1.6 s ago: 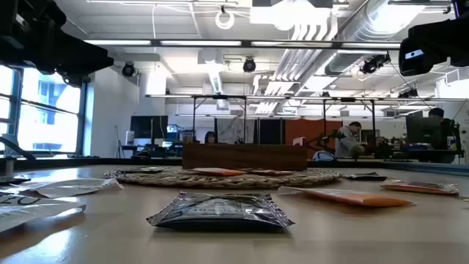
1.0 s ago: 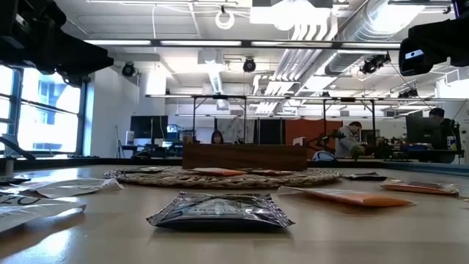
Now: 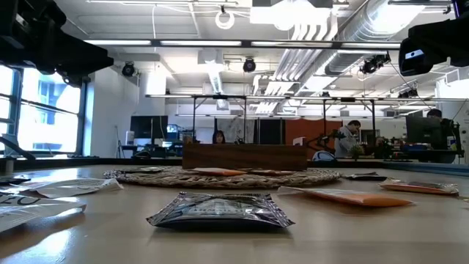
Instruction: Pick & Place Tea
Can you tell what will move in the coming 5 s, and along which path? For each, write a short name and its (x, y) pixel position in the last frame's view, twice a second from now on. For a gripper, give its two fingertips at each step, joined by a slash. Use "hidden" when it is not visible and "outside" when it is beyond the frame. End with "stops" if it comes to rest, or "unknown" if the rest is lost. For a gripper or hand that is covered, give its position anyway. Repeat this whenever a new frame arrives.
robot's right gripper: (416, 29)/(414, 30) (416, 29)/(414, 30) (416, 29)/(414, 30) (416, 29)/(414, 30) (416, 29)/(414, 30) (416, 29)/(414, 30) (415, 29)/(414, 30) (412, 28)/(410, 28) (411, 6)/(409, 7) (386, 22)/(385, 23) (377, 28)/(374, 31)

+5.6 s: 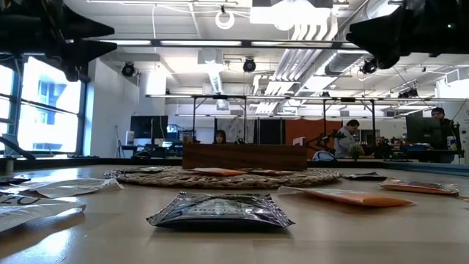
dark foil tea packet: (144, 170) (144, 170) (144, 170) (147, 170) (150, 170) (155, 170) (163, 169) (173, 170) (174, 170) (176, 170) (186, 160)
round woven mat: (223, 177) (223, 177) (223, 177) (224, 177) (225, 177) (229, 177) (234, 177) (242, 177) (244, 177) stops
wooden tea box: (244, 157) (244, 157) (244, 157) (245, 157) (245, 157) (248, 157) stops
orange tea packet: (218, 172) (218, 172) (218, 172) (219, 172) (221, 172) (225, 172) (232, 172) (243, 172) (248, 172) (253, 173) (256, 173)
copper foil tea packet: (270, 172) (270, 172) (270, 172) (271, 172) (273, 172) (276, 172) (282, 172) (291, 172) (295, 172) (299, 172) (300, 172)
robot's left gripper: (118, 44)/(115, 29) outside (143, 60)/(148, 51) (148, 141)/(151, 138) (151, 170)/(153, 173) (146, 182)/(147, 183) (159, 175)/(159, 175) (173, 163)/(173, 163) (181, 162)/(181, 165) (176, 183)/(176, 185) (175, 180)/(175, 180)
robot's right gripper: (348, 28)/(345, 36) (316, 44)/(313, 51) (308, 71)/(306, 75) (309, 84)/(306, 89) (309, 98)/(306, 103) stops

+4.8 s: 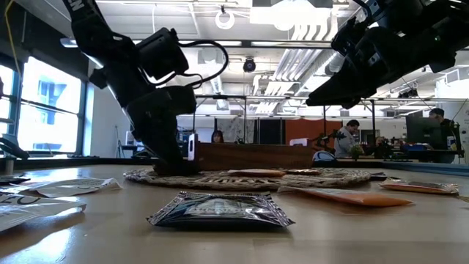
dark foil tea packet: (177, 169) (201, 145) (221, 124) (212, 122) (219, 122) (244, 97) (264, 71) (265, 69) (265, 69) (266, 77) (269, 88)
robot's left gripper: (172, 187)/(172, 187) (197, 152)/(197, 152) (219, 115)/(219, 115) (211, 113)/(211, 113) (211, 117)/(211, 117) (244, 81)/(244, 81) (258, 61)/(258, 61) (258, 62)/(258, 62) (257, 62)/(257, 62) (258, 61)/(258, 61) (248, 77)/(255, 75)
robot's right gripper: (309, 98)/(306, 103) (309, 98)/(306, 103) (309, 97)/(306, 102) (309, 97)/(306, 102) (307, 94)/(304, 99) (295, 76)/(297, 84) (292, 59)/(293, 70) (286, 58)/(288, 71) (277, 57)/(278, 69) (278, 65)/(278, 66) (280, 90)/(280, 90)

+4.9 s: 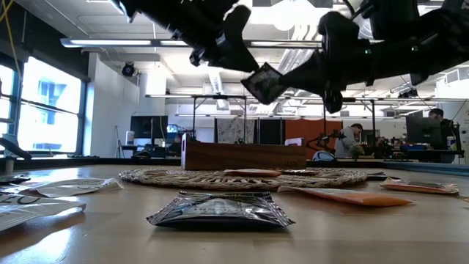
dark foil tea packet: (266, 84) (276, 100) (280, 105) (277, 100) (271, 98) (265, 96) (246, 85) (202, 60) (186, 42) (225, 30) (236, 27)
robot's left gripper: (252, 70)/(258, 68) (268, 62)/(271, 57) (274, 77)/(278, 72) (291, 86)/(296, 83) (284, 98)/(285, 97) (283, 99)/(283, 99) (246, 74)/(246, 74) (179, 19)/(179, 19) (183, 38)/(183, 38) (235, 21)/(235, 21) (235, 20)/(235, 20)
robot's right gripper: (279, 82)/(279, 82) (294, 102)/(293, 103) (292, 95)/(292, 95) (293, 92)/(293, 93) (293, 94)/(293, 94) (292, 94)/(288, 101) (292, 85)/(287, 95) (293, 85)/(288, 95) (283, 49)/(279, 60) (252, 23)/(252, 35) (251, 25)/(251, 30)

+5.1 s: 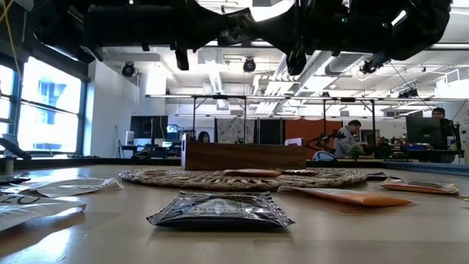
dark foil tea packet: (236, 27) (238, 50) (244, 91) (252, 98) (251, 98) (251, 98) (250, 101) (244, 103) (228, 102) (212, 100) (197, 98)
robot's left gripper: (235, 21)/(235, 21) (233, 43)/(236, 35) (230, 73)/(234, 60) (246, 74)/(251, 57) (245, 84)/(251, 69) (255, 92)/(262, 79) (260, 88)/(262, 85) (259, 89)/(260, 89) (215, 79)/(215, 79) (216, 82)/(216, 81) (201, 89)/(201, 89)
robot's right gripper: (251, 27)/(251, 27) (250, 37)/(250, 38) (264, 89)/(264, 89) (267, 90)/(267, 90) (267, 90)/(267, 90) (267, 90)/(267, 90) (267, 90)/(267, 90) (267, 89)/(266, 93) (281, 80)/(279, 87) (288, 84)/(286, 90) (287, 85)/(286, 90)

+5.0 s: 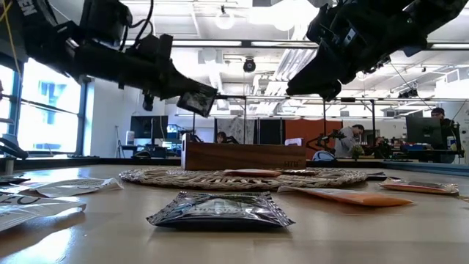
dark foil tea packet: (197, 98) (215, 123) (210, 133) hidden hidden hidden hidden hidden hidden hidden hidden
robot's left gripper: (201, 89)/(201, 89) (217, 113)/(217, 113) (213, 121)/(213, 121) (209, 123)/(215, 119) (215, 112)/(220, 107) (248, 70)/(247, 59) (209, 100)/(209, 92) (102, 57)/(98, 48) (2, 133)/outside (5, 157)/outside outside
robot's right gripper: (287, 85)/(286, 90) (286, 83)/(285, 88) (287, 83)/(285, 89) (287, 83)/(285, 89) (287, 83)/(285, 89) (298, 106)/(297, 110) (288, 82)/(287, 89) (290, 78)/(289, 85) (290, 78)/(289, 85) (291, 80)/(289, 87) (293, 84)/(291, 90)

